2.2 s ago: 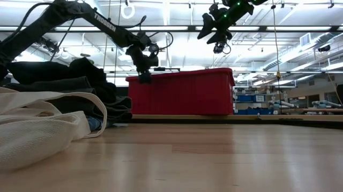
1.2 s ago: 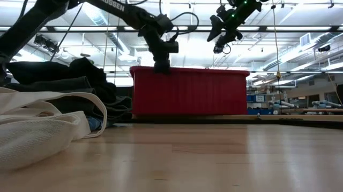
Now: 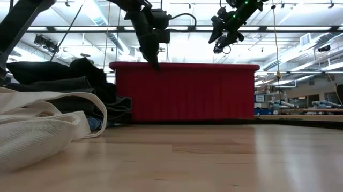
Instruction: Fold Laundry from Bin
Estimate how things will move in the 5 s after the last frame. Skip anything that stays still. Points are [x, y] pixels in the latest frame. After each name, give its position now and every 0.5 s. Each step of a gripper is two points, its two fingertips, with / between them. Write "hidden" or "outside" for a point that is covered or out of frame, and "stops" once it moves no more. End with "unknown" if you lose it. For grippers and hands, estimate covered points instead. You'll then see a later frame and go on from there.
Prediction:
gray t-shirt: hidden hidden hidden hidden hidden [181, 84] [174, 66] [166, 47] [160, 37] [155, 27] [172, 77]
robot's left gripper: [158, 72]/[158, 70] [160, 69]/[164, 66] [170, 56]/[178, 49] [169, 96]/[176, 93] [171, 104]/[173, 104] [176, 74]/[176, 74] outside outside outside outside outside
robot's right gripper: [209, 42]/[219, 47] [208, 40]/[217, 46] [204, 36]/[213, 44] [198, 32]/[207, 41] [196, 30]/[204, 39] [195, 29]/[203, 39] [197, 8]/[200, 21] [200, 19]/[200, 31] [206, 54]/[209, 64] [199, 55]/[207, 57] [195, 48]/[199, 56]

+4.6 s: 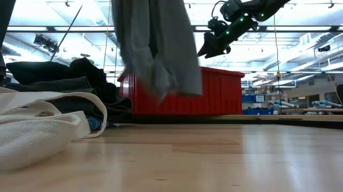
gray t-shirt: [158, 38] [176, 86] [207, 114] [210, 127] stops
robot's left gripper: outside outside [220, 10]/[220, 10] [218, 25]/[220, 14] [185, 47]/[191, 44] [164, 65]/[168, 63] [150, 70]/[150, 70] [141, 73]/[140, 73] [144, 71]/[146, 73] [165, 47]/[171, 44] [189, 85]/[195, 75]
robot's right gripper: [198, 55]/[206, 57] [194, 47]/[199, 56] [207, 48]/[214, 54] [220, 44]/[228, 50] [217, 39]/[224, 47] [216, 38]/[223, 46] [215, 36]/[222, 44] [214, 35]/[221, 44] [215, 37]/[222, 45] [218, 44]/[224, 54] [215, 61]/[224, 69]

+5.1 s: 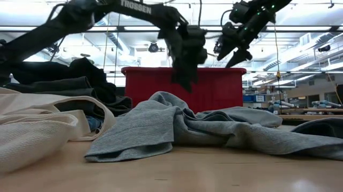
gray t-shirt: [209, 130] [209, 130] [209, 130] [209, 130] [209, 130] [209, 130] [209, 130] [209, 130] [205, 123] [200, 113] [196, 106]
robot's left gripper: [191, 92]/[197, 82] [196, 98]/[202, 91] [194, 93]/[197, 86] [222, 68]/[224, 63] [223, 67]/[223, 60] [198, 87]/[201, 81] [194, 97]/[202, 95] [190, 119]/[197, 121] [186, 90]/[186, 90] [182, 21]/[182, 21] outside
robot's right gripper: [218, 59]/[226, 67] [245, 64]/[252, 73] [243, 66]/[251, 77] [247, 52]/[260, 68] [247, 35]/[261, 53] [238, 35]/[251, 53] [226, 22]/[227, 41] [225, 28]/[227, 45] [228, 26]/[227, 44] [214, 50]/[213, 61] [204, 52]/[207, 62]

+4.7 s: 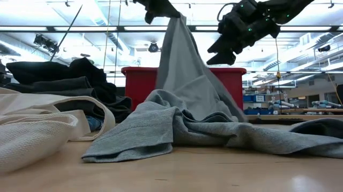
gray t-shirt: [198, 109] [195, 103] [191, 98] [188, 92] [185, 85] [175, 77] [169, 73] [175, 74] [184, 73] [195, 67] [201, 61]
robot's left gripper: [179, 16]/[179, 16] outside outside outside outside outside outside outside outside outside outside
robot's right gripper: [208, 50]/[207, 62] [204, 47]/[209, 55] [197, 32]/[202, 40] [189, 17]/[192, 27] [192, 10]/[190, 28] [190, 14]/[191, 32] [189, 10]/[195, 20] [188, 15]/[190, 25] [184, 33]/[186, 38] outside outside

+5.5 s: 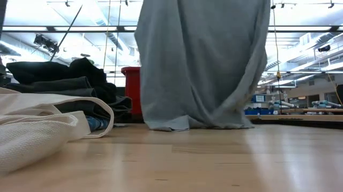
gray t-shirt: [200, 52] [207, 49] [188, 48] [221, 55] [274, 69] [255, 85] [244, 106] [247, 114] [249, 122] [247, 124] [245, 125]
robot's left gripper: outside outside outside outside outside outside [188, 43]/[188, 42] [197, 71]/[197, 71] [178, 97]/[178, 96] [171, 94]/[175, 88] [143, 100]/[148, 86]
robot's right gripper: outside outside outside outside outside outside [333, 45]/[333, 46] [305, 67]/[305, 67] [313, 73]/[312, 75] [323, 71]/[321, 79] [300, 70]/[297, 78]

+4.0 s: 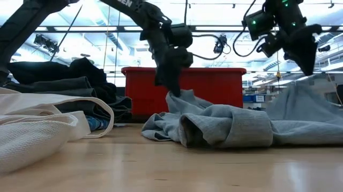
gray t-shirt: [249, 122] [247, 124] [245, 125] [244, 127] [245, 126] [246, 125] [246, 124] [245, 125] stops
robot's left gripper: [178, 97]/[178, 96] [171, 94]/[175, 88] [143, 100]/[148, 86] [149, 111]/[159, 104] [148, 132]/[160, 131] [160, 101]/[161, 100] [163, 95]/[164, 94] [165, 90]/[167, 88] [157, 98]/[162, 95] [145, 102]/[161, 94] [153, 109]/[155, 108]
robot's right gripper: [313, 73]/[312, 75] [323, 71]/[321, 79] [300, 70]/[297, 78] [287, 72]/[283, 79] [282, 72]/[278, 79] [294, 64]/[285, 74] [293, 99]/[285, 104] [298, 97]/[293, 106] [302, 114]/[299, 119] [298, 112]/[295, 117] [297, 111]/[294, 117]

